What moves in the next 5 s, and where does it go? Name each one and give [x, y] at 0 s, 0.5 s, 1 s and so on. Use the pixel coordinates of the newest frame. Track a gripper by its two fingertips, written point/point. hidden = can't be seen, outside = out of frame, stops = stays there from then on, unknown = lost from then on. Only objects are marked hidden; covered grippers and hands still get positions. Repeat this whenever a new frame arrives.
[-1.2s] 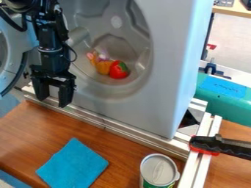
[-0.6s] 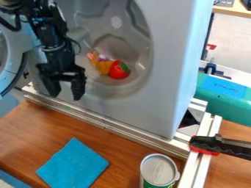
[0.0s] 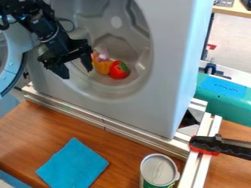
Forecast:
orange plush toy: [101, 63] [101, 63] [101, 63] [103, 63] [98, 64] [87, 66] [38, 100] [19, 133] [14, 158] [24, 147] [29, 141]
red toy strawberry: [119, 70] [119, 70] [120, 69] [123, 67] stops
black robot gripper: [67, 78]/[90, 70] [77, 67]/[99, 58] [88, 71]/[109, 62] [96, 75]/[112, 68] [91, 74]/[105, 70] [79, 76]/[94, 73] [27, 107]/[44, 108] [5, 139]/[22, 140] [0, 164]/[16, 166] [10, 153]/[28, 153] [15, 146]/[35, 146]

